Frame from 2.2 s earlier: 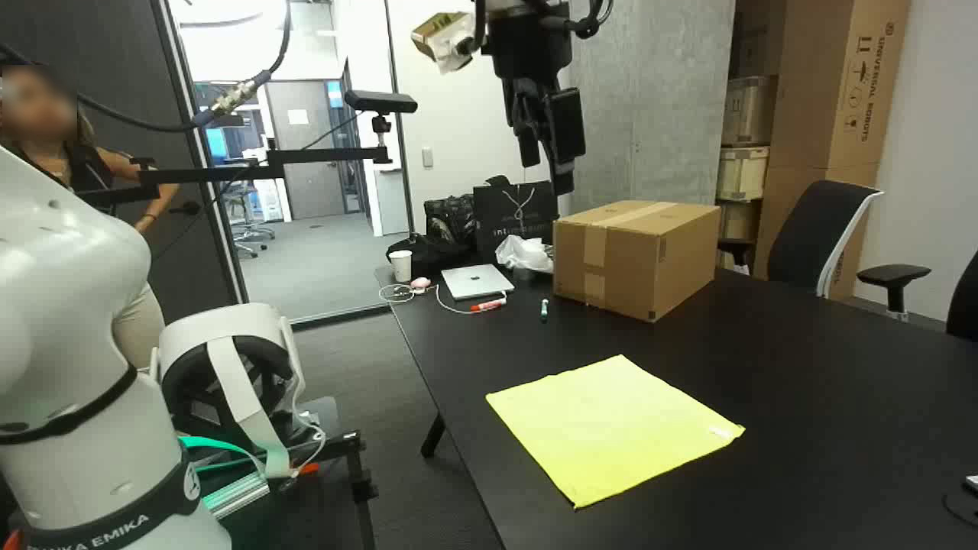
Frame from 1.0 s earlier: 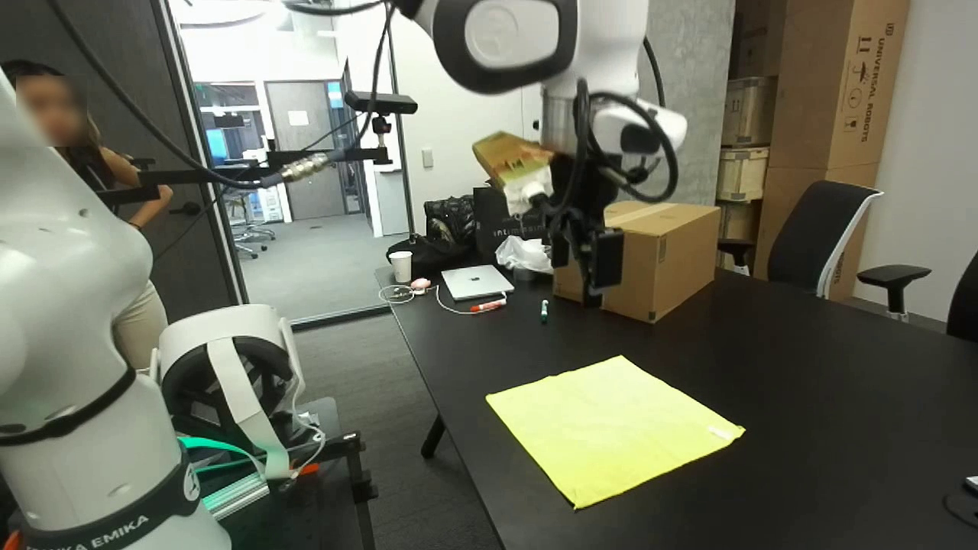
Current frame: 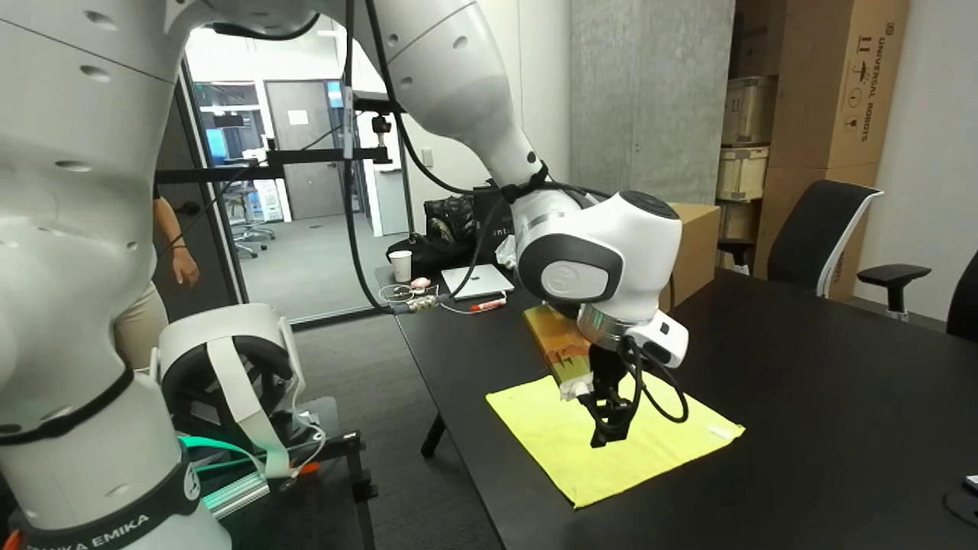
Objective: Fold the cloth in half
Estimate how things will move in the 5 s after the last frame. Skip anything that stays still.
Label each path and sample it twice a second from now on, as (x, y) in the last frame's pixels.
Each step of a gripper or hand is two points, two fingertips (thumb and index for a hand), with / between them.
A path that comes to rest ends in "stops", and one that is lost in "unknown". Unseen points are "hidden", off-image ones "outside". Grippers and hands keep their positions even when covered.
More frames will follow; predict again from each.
human hand on the right: (179, 283)/(191, 286) (179, 291)/(191, 295) (180, 300)/(191, 304) (181, 308)/(191, 313) stops
gripper: (597, 445)/(571, 399) (591, 472)/(570, 423) (582, 493)/(565, 443) (576, 494)/(559, 443) (579, 495)/(561, 444) (602, 507)/(579, 456) (603, 509)/(578, 460) (590, 499)/(575, 469) (574, 475)/(572, 471) (570, 460)/(568, 457) (599, 421)/(597, 418)

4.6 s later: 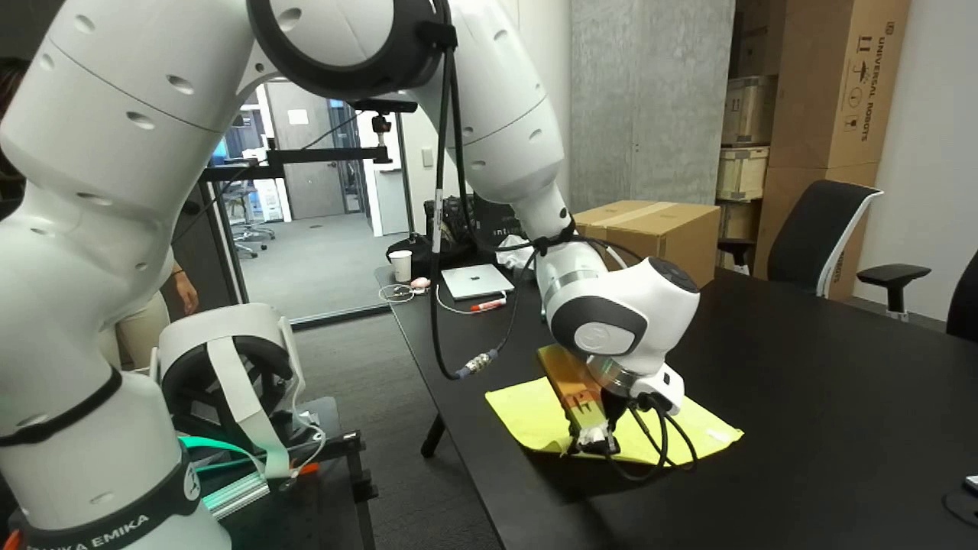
yellow cloth: (613, 419) (622, 410) (631, 403) (636, 407) (647, 410) stops
human hand on the right: (183, 307)/(194, 313) (187, 305)/(197, 312) (190, 302)/(199, 310) (194, 303)/(200, 310) (191, 304)/(199, 312) (187, 307)/(196, 313) (174, 312)/(184, 319) (170, 304)/(179, 310) (162, 295)/(171, 301) (156, 298)/(165, 304) (153, 298)/(162, 304)
gripper: (572, 454)/(570, 451) (606, 410)/(604, 407) (625, 373)/(624, 371) (651, 387)/(649, 385) (695, 399)/(694, 396) (723, 400)/(714, 378) (723, 386)/(695, 353) (684, 391)/(646, 361) (603, 395)/(571, 369) (533, 405)/(505, 381) (537, 405)/(508, 385)

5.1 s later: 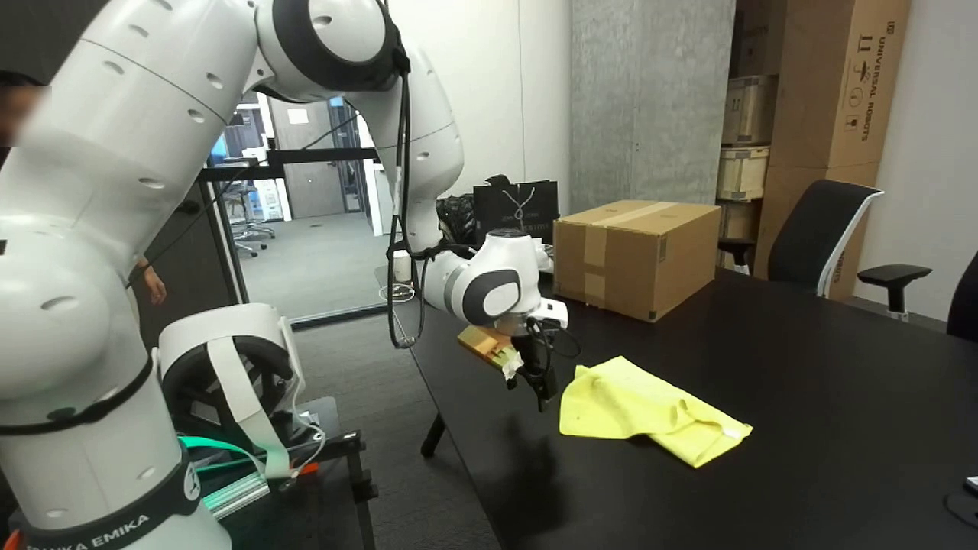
gripper: (543, 408)/(513, 388) (549, 417)/(519, 397) (567, 415)/(530, 397) (584, 423)/(543, 407) (588, 427)/(546, 414) (590, 431)/(550, 418) (576, 431)/(559, 425) (566, 424)/(561, 423) (581, 392)/(576, 392) (605, 364)/(601, 364) (624, 350)/(620, 351)

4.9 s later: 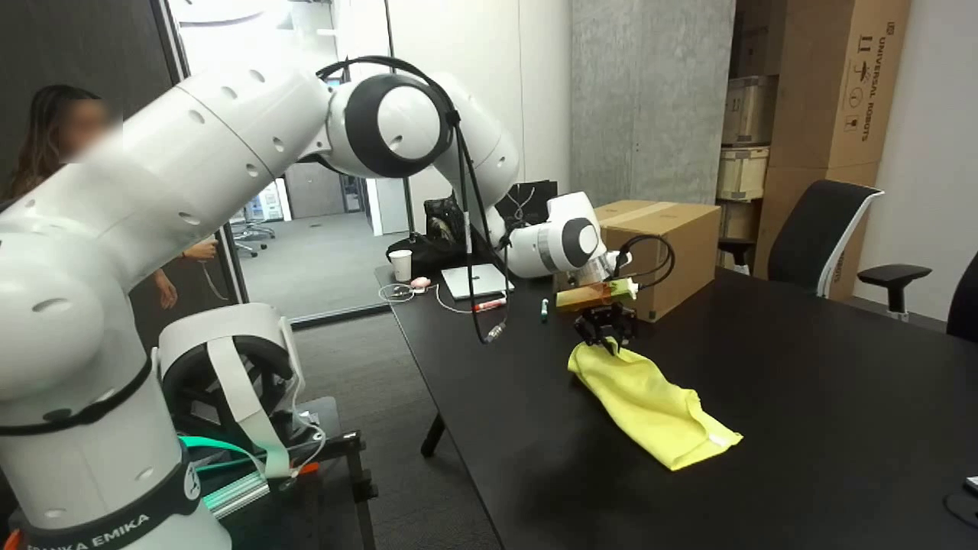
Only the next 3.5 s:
human hand on the right: (162, 302)/(171, 309) (161, 303)/(171, 309) (161, 304)/(170, 310) (159, 304)/(168, 311) (143, 311)/(152, 317) (130, 318)/(138, 323) (145, 321)/(154, 326) (183, 310)/(194, 316)
gripper: (620, 355)/(616, 356) (639, 338)/(635, 339) (659, 343)/(637, 346) (692, 354)/(650, 353) (692, 368)/(650, 355) (674, 380)/(634, 356) (647, 402)/(604, 367) (623, 384)/(575, 343)

